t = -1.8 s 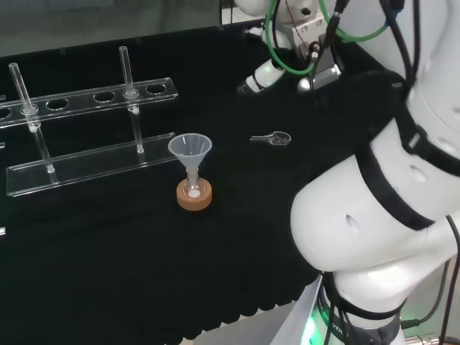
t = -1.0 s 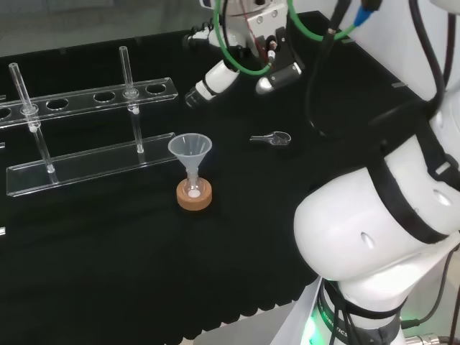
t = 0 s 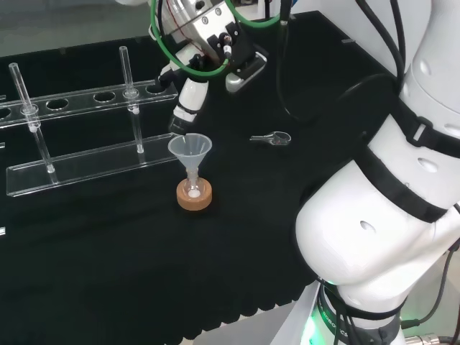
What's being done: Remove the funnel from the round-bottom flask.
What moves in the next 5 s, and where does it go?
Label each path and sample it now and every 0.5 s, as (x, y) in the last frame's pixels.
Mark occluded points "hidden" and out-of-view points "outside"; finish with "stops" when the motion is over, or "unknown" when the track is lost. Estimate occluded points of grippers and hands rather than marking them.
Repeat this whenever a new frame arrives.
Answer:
robot's hand: (169, 107) (170, 119) (179, 124) (182, 130) (185, 134) (184, 142) (185, 146) (184, 147) (183, 145) (189, 151) (188, 153)

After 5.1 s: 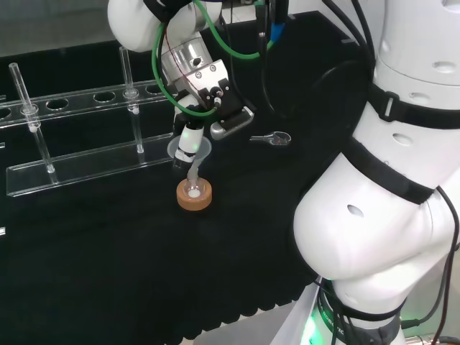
robot's hand: (188, 154) (191, 152) (184, 147) (169, 142) (166, 145) (180, 146) (178, 147) (177, 151) (180, 148) (186, 150) (189, 153)

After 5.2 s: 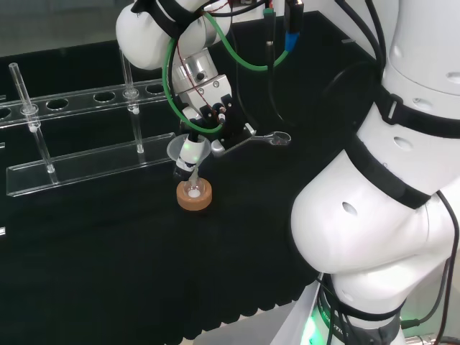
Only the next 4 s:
translucent plastic funnel: (190, 155) (190, 155) (189, 157) (188, 154) (187, 152) (187, 150) (189, 143) (188, 132) (185, 94)
robot's hand: (190, 154) (194, 154) (196, 156) (194, 154) (192, 150) (193, 150) (196, 143) (197, 134) (193, 94)

